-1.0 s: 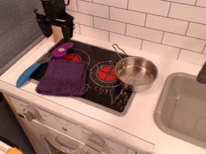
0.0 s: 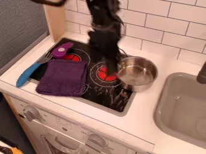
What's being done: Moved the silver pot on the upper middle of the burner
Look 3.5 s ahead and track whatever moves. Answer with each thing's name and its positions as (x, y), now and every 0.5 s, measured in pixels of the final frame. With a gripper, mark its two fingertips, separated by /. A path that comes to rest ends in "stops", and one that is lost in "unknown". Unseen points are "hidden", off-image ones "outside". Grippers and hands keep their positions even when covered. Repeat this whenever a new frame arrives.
silver pot: (136, 72) (136, 72) (136, 72) (134, 71) (127, 66) (121, 60) (113, 54) (103, 48)
black robot gripper: (95, 63)/(111, 74) (108, 69)/(122, 83) (121, 76)/(132, 92) (131, 80)/(140, 97) (128, 74)/(135, 87) (125, 68)/(130, 76) (121, 62)/(125, 67) (113, 56)/(117, 60)

